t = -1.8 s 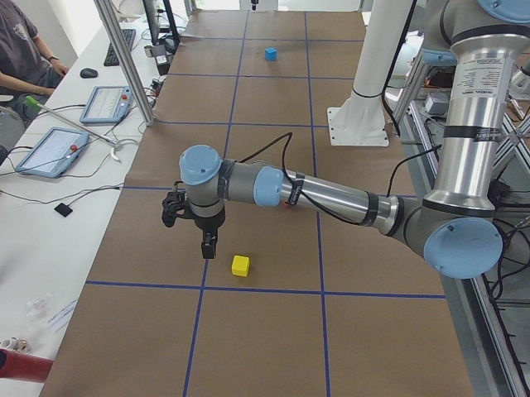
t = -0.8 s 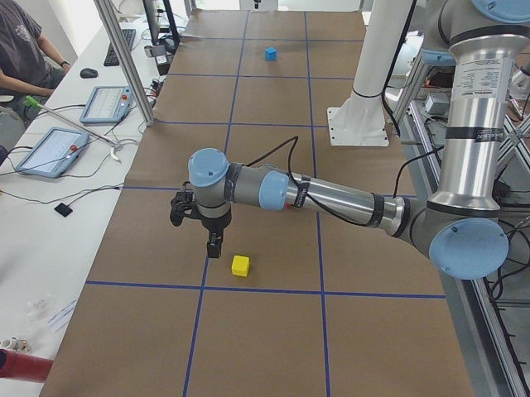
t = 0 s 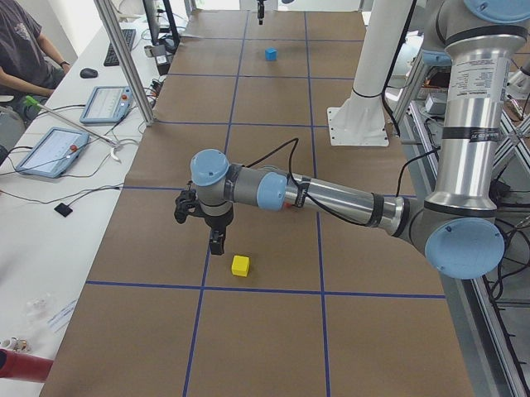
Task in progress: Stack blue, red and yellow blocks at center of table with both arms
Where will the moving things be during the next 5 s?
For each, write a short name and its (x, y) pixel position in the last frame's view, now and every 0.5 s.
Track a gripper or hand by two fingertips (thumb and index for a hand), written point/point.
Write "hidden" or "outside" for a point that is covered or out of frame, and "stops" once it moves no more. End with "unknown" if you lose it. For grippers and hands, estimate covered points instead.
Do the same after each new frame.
blue block: (271, 54) (271, 54) (271, 54) (271, 54) (269, 52) (266, 48) (263, 45) (258, 65) (252, 94) (251, 109) (254, 114)
hand on the left: (54, 90)/(56, 94) (54, 90)/(56, 94) (54, 90)/(56, 94) (54, 90)/(56, 94) (54, 90)/(56, 94) (54, 90)/(56, 94) (54, 90)/(56, 94) (49, 87)/(51, 92) (42, 83)/(44, 88) (34, 84)/(36, 90) (25, 90)/(28, 95)
hand on the right: (66, 73)/(70, 73) (66, 73)/(70, 73) (66, 73)/(70, 73) (65, 73)/(69, 73) (64, 74)/(68, 74) (63, 75)/(67, 76) (62, 77)/(66, 78) (60, 72)/(64, 74) (58, 66)/(63, 68) (58, 62)/(64, 63) (61, 58)/(67, 59)
robot's right gripper: (262, 27)/(260, 21) (273, 42)/(268, 36) (278, 52)/(271, 45) (278, 55)/(270, 49) (274, 59)/(267, 53) (273, 61)/(268, 56) (268, 51)/(265, 49) (257, 62)/(256, 59) (250, 100)/(250, 94) (249, 121)/(251, 115) (252, 125)/(255, 119)

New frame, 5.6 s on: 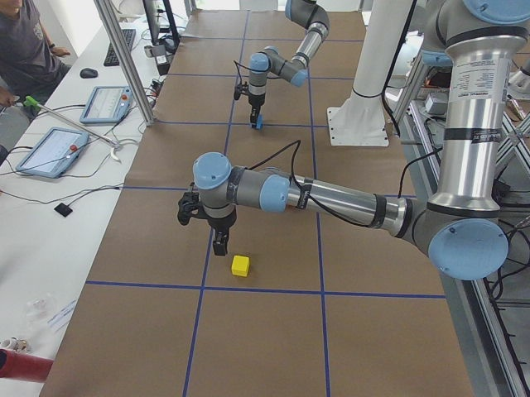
red block: (289, 197) (289, 197) (289, 197) (289, 197) (289, 197) (289, 197) (289, 197) (289, 196) (287, 192) (275, 162) (262, 132)
hand on the left: (14, 96)/(18, 100) (14, 96)/(17, 101) (25, 94)/(27, 99) (41, 90)/(43, 95) (54, 87)/(56, 92) stops
hand on the right: (63, 55)/(70, 54) (61, 55)/(69, 54) (61, 60)/(68, 60) (61, 69)/(67, 68) (61, 76)/(67, 74) stops
robot's left gripper: (224, 252)/(229, 225) (224, 253)/(229, 226) (229, 238)/(232, 214) (250, 205)/(251, 186) (279, 195)/(274, 177) (293, 196)/(284, 180) (298, 200)/(289, 185) (298, 205)/(290, 191) (296, 198)/(291, 189) (283, 162)/(280, 152) (268, 133)/(269, 124)
robot's right gripper: (254, 128)/(256, 122) (255, 129)/(257, 121) (254, 115)/(257, 106) (255, 84)/(258, 76) (255, 79)/(258, 69) (256, 79)/(258, 69) (256, 79)/(258, 69) (256, 78)/(259, 69) (256, 78)/(258, 68) (255, 69)/(257, 60) (254, 58)/(255, 47)

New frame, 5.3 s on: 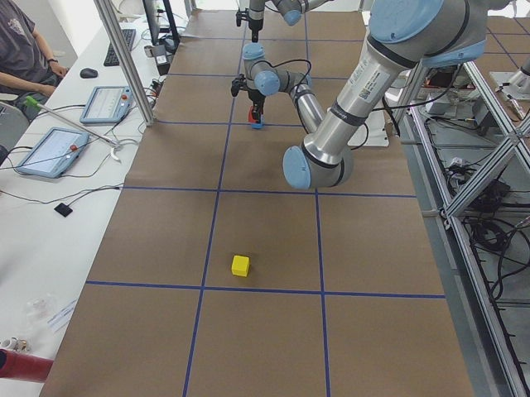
hand on the left: (54, 87)/(56, 92) (57, 73)/(61, 77) (60, 59)/(65, 63) (70, 63)/(76, 64) (81, 70)/(88, 68) (88, 74)/(95, 71) stops
hand on the right: (61, 76)/(67, 74) (72, 59)/(78, 57) (83, 43)/(89, 40) (92, 41)/(99, 39) (102, 42)/(108, 42) (108, 43)/(113, 43) stops
robot's left gripper: (258, 123)/(261, 116) (254, 119)/(257, 111) (256, 117)/(259, 110) (259, 118)/(260, 111) (259, 118)/(261, 111) (259, 119)/(261, 112) (259, 119)/(261, 113) (260, 120)/(261, 113) (258, 118)/(261, 107) (261, 115)/(264, 102) (247, 154)/(253, 139)

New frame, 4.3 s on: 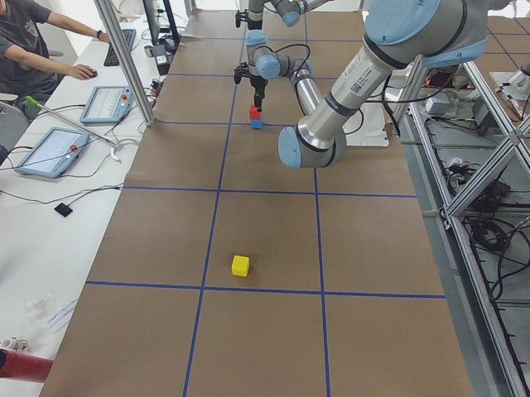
yellow block: (240, 265) (240, 265) (240, 265) (240, 265) (240, 265) (240, 265) (240, 265) (240, 265) (241, 248) (243, 204) (249, 159)
robot's left gripper: (259, 113)/(262, 100) (255, 137)/(260, 122) (226, 201)/(236, 184) (212, 257)/(224, 236) (218, 273)/(226, 250) (220, 279)/(226, 256) (224, 275)/(229, 251) (233, 276)/(237, 253) (239, 275)/(242, 258) (238, 232)/(240, 220) (253, 150)/(254, 140)

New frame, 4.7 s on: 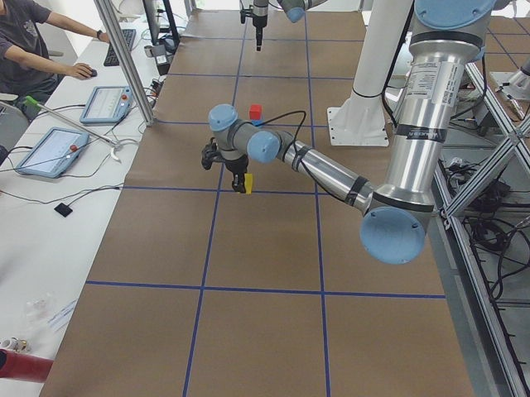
yellow block: (244, 183) (253, 137) (259, 97) (254, 99) stops
hand on the left: (87, 74)/(94, 71) (77, 66)/(84, 67) (67, 60)/(72, 65) (56, 84)/(60, 89) stops
hand on the right: (107, 41)/(113, 42) (104, 42)/(111, 41) (99, 43)/(106, 41) (72, 53)/(78, 55) (65, 69)/(70, 68) (62, 74)/(67, 73) stops
robot's left gripper: (243, 194)/(245, 183) (260, 123)/(261, 114) (258, 105)/(259, 97) (253, 107)/(255, 100) (253, 109)/(254, 102) (253, 109)/(254, 102) (254, 109)/(255, 102) (254, 110)/(257, 99) (261, 102)/(264, 89) (258, 139)/(265, 124) (223, 214)/(235, 192)
robot's right gripper: (259, 52)/(259, 43) (259, 51)/(259, 42) (259, 50)/(259, 40) (260, 50)/(261, 41) (262, 50)/(262, 41) (262, 50)/(262, 41) (262, 50)/(262, 41) (262, 50)/(262, 41) (261, 45)/(262, 36) (260, 24)/(261, 18) (259, 12)/(259, 6)

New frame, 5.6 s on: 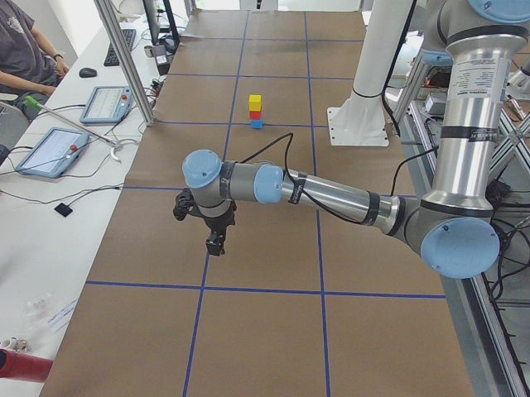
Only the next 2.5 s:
robot's left gripper: (221, 253)/(231, 226) (223, 267)/(233, 240) stops

